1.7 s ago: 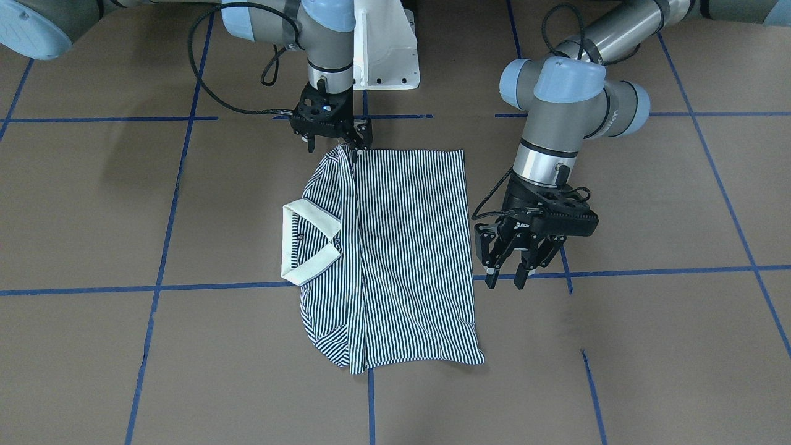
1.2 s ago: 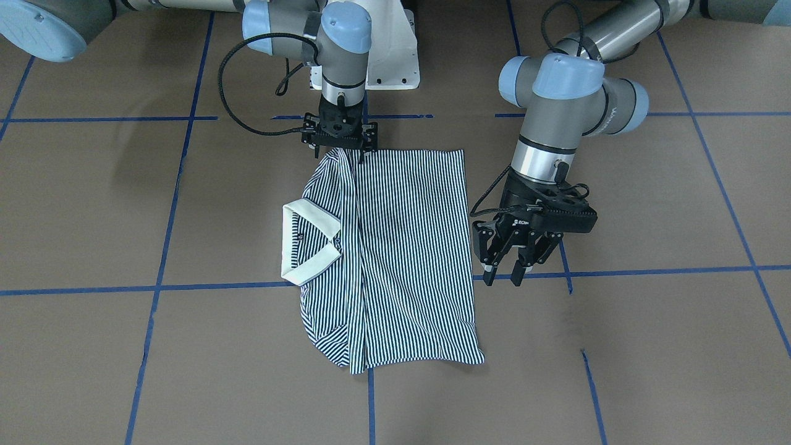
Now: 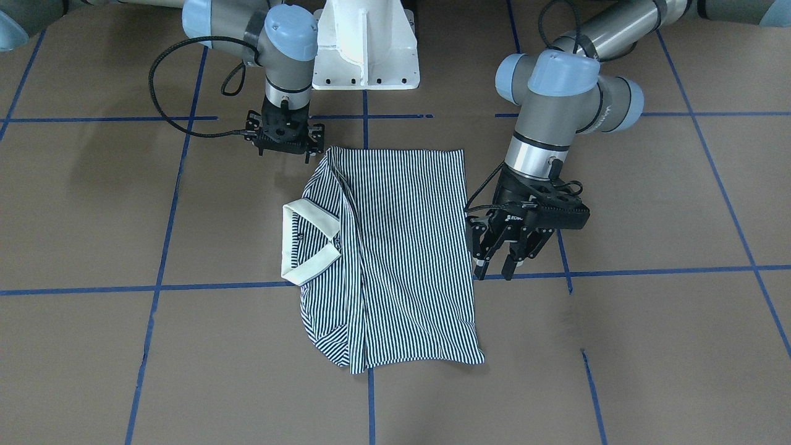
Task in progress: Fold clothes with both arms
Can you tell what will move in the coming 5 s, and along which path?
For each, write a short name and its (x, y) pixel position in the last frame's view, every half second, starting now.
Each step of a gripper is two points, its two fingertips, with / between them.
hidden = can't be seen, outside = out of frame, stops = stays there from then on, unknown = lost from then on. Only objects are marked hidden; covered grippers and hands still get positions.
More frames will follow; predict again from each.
robot's left gripper: (504, 279)/(479, 278) (499, 271)/(474, 270) (498, 266)/(472, 264) (495, 262)/(469, 260) (493, 260)/(467, 258) (492, 256)/(466, 253) (491, 249)/(464, 246) (490, 248)/(463, 245) (488, 246)/(461, 243) stops
robot's right gripper: (307, 161)/(265, 154) (347, 185)/(304, 179) (362, 208)/(320, 203) (358, 210)/(317, 206) (334, 215)/(291, 211) (300, 211)/(257, 207) (326, 237)/(280, 232) (358, 270)/(313, 265) (355, 278)/(310, 275) (318, 295)/(271, 294) (329, 273)/(282, 270)

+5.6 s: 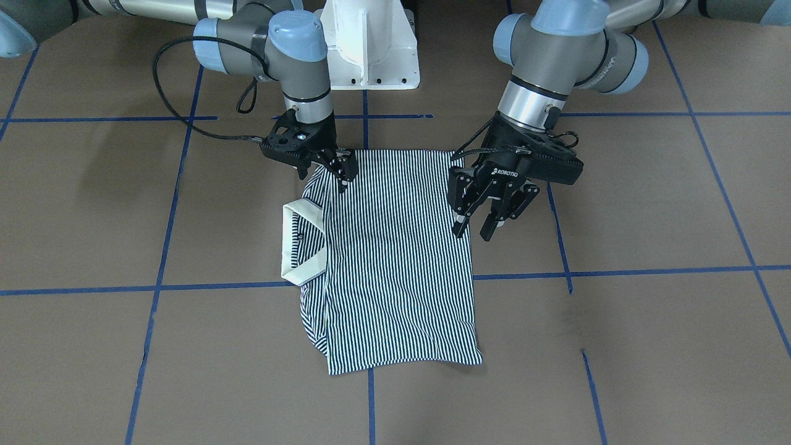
striped shirt with white collar: (388, 257) (388, 257) (388, 257) (388, 257) (388, 257) (388, 257) (388, 257) (386, 252) (380, 243) (377, 238) (376, 237)
robot's left gripper: (483, 239)/(457, 236) (485, 240)/(459, 237) (485, 240)/(460, 238) (485, 240)/(459, 238) (485, 241)/(460, 238) (485, 241)/(460, 238) (487, 240)/(461, 238) (481, 216)/(458, 215) (459, 161)/(438, 163) (451, 138)/(432, 142) (451, 135)/(433, 139)
robot's right gripper: (342, 192)/(304, 179) (346, 170)/(321, 155) (341, 164)/(320, 149) (339, 162)/(321, 150) (340, 162)/(323, 150) (333, 164)/(327, 160) (331, 162)/(330, 161) (325, 150)/(324, 149) (317, 139)/(315, 138) stops

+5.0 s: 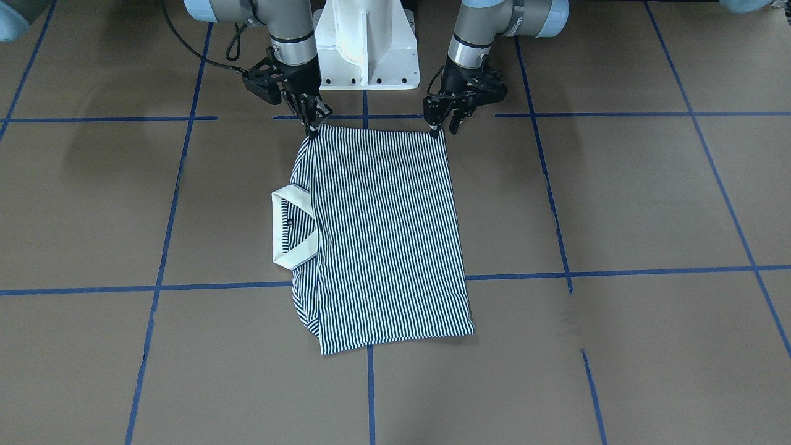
striped shirt with white collar: (376, 237) (376, 237) (374, 230) (370, 216) (366, 202) (366, 221) (368, 244) (368, 252) stops
robot's left gripper: (451, 135)/(433, 139) (448, 134)/(432, 137) (438, 133)/(436, 133) (430, 120)/(429, 120) (427, 84)/(426, 84) (439, 141)/(439, 141) (448, 194)/(447, 194) (467, 273)/(465, 274) (490, 312)/(465, 317) (550, 287)/(527, 285) (766, 275)/(730, 264)
robot's right gripper: (314, 137)/(313, 136) (314, 137)/(313, 136) (314, 137)/(313, 136) (312, 133)/(311, 132) (296, 106)/(295, 105) (296, 169)/(295, 168) (303, 231)/(302, 230) (308, 301)/(303, 296) (313, 350)/(279, 325) (214, 334)/(171, 315) outside

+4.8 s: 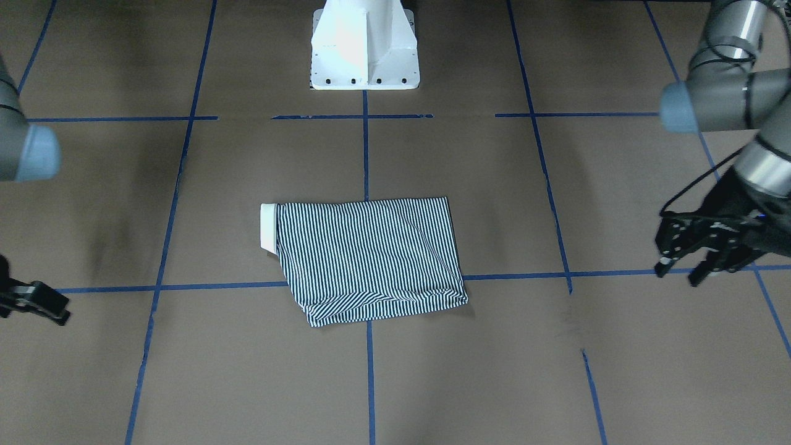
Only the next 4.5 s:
robot's left gripper: (689, 283)/(660, 275) outside outside outside outside stops
robot's right gripper: (66, 320)/(14, 313) outside outside outside outside outside outside outside outside outside

